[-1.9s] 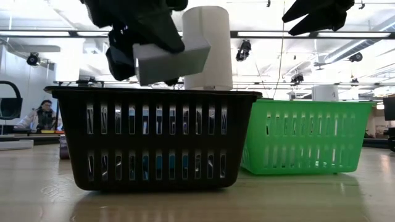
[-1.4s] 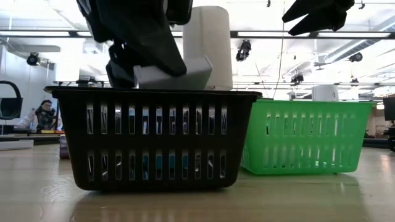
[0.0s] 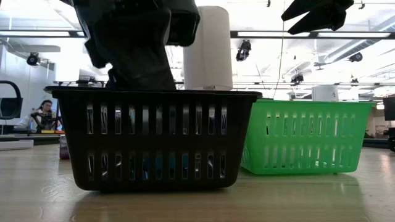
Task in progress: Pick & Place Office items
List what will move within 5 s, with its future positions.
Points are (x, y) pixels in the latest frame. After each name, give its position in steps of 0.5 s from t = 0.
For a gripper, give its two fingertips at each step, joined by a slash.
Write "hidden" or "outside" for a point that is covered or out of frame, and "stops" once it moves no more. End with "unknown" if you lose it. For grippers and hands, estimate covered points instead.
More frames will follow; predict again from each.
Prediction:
grey rectangular box: (165, 117) (165, 119) (162, 148) (159, 166) stops
robot's left gripper: (173, 131)/(177, 118) (174, 134)/(179, 117) (173, 133)/(178, 108) (210, 69)/(213, 39) (163, 18)/(162, 2) (139, 12)/outside (134, 17)/outside (134, 16)/outside (131, 29)/(134, 13) (131, 28)/(133, 10) (126, 31)/(127, 14)
robot's right gripper: (282, 21)/(287, 34) (282, 21)/(287, 34) (282, 21)/(287, 34) (282, 21)/(287, 34) (282, 20)/(287, 33) (283, 31)/(290, 42) (278, 31)/(287, 41) stops

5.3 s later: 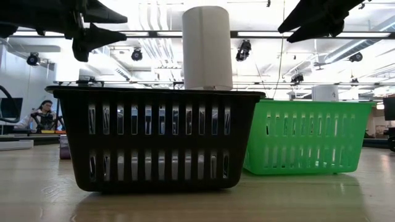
robot's left gripper: (126, 35)/(127, 19) (126, 36)/(127, 18) (126, 36)/(127, 19) (127, 31)/(125, 11) (127, 26)/(123, 4) (127, 27)/(123, 5) (127, 27)/(123, 5) (127, 28)/(124, 5) (127, 28)/(124, 4) stops
robot's right gripper: (279, 32)/(286, 42) (272, 24)/(280, 35) (270, 22)/(278, 33) (267, 15)/(276, 28) (265, 13)/(273, 27) (267, 11)/(271, 26) (275, 40)/(281, 49) (281, 74)/(277, 72) (271, 98)/(261, 89) (278, 110)/(265, 99) (281, 95)/(273, 87)

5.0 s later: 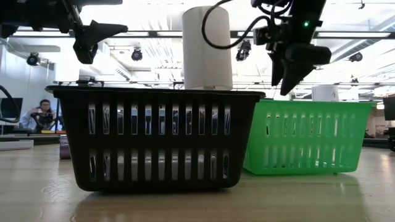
small grey office item: hidden hidden hidden hidden hidden hidden hidden hidden hidden (265, 6) (271, 39)
robot's left gripper: (127, 26)/(122, 2) (127, 26)/(122, 2) (127, 27)/(122, 3) (127, 26)/(122, 3) (127, 25)/(122, 1) (127, 25)/(122, 1) (127, 26)/(122, 2) (126, 26)/(120, 1) (125, 28)/(119, 3) (125, 33)/(119, 8) (125, 3)/outside
robot's right gripper: (281, 94)/(273, 86) (280, 91)/(274, 84) (280, 91)/(274, 84) (279, 91)/(275, 85) (268, 106)/(259, 98) (272, 124)/(258, 118) (264, 148)/(248, 142) (249, 148)/(242, 145) (268, 122)/(263, 119) (254, 8)/(252, 12) (266, 19)/(263, 30)

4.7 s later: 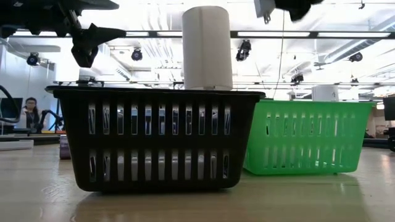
grey rectangular box: (159, 166) (159, 166) (159, 166) (146, 166) (126, 167) stops
black plastic basket: (158, 139) (158, 139) (158, 139) (140, 139) (114, 139) stops
green plastic basket: (305, 136) (306, 136) (307, 136) (292, 133) (273, 136) stops
small grey office item: (265, 6) (273, 55) (282, 104) (276, 113) (255, 115) stops
robot's left gripper: (125, 31)/(119, 7) outside outside outside outside (123, 4)/outside (124, 8)/outside (128, 24)/(122, 4) (129, 27)/(126, 8) stops
robot's right gripper: outside/(256, 2) (270, 17)/(264, 32) (268, 91)/(267, 101) (268, 127)/(267, 128) (238, 96)/(242, 105) (251, 77)/(255, 78) (275, 20)/(285, 23) (287, 21)/(297, 23) (299, 29)/(309, 34) (315, 43)/(326, 55) (360, 68)/(381, 79)

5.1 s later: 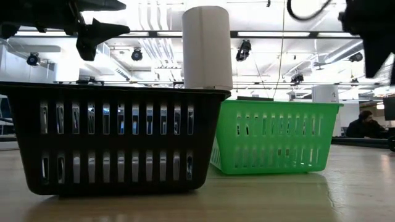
flat dark box: hidden hidden hidden hidden hidden hidden hidden (376, 125) (342, 86) (292, 33) (273, 9)
robot's right gripper: (373, 79)/outside outside outside outside outside outside outside (392, 128)/(394, 125) (355, 92)/(354, 86) (294, 47)/(295, 44) outside/(278, 5)

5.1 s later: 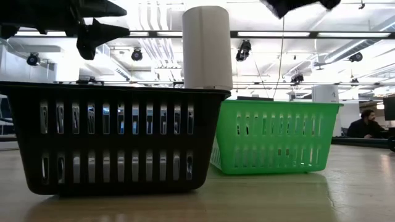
flat dark box: (271, 6) hidden hidden hidden (238, 2) (229, 4) (228, 1) hidden hidden hidden (187, 6)
robot's left gripper: (129, 30)/(127, 13) (143, 40)/(142, 28) (176, 24)/(177, 6) (181, 14)/outside (194, 1)/outside outside outside (196, 6)/outside (200, 5)/outside outside (200, 6)/outside
robot's right gripper: (270, 4)/(274, 12) outside outside/(240, 2) outside/(237, 6) outside/(232, 3) outside/(222, 5) outside/(222, 3) outside/(222, 4) outside (182, 2)/(184, 17) outside/(186, 13)

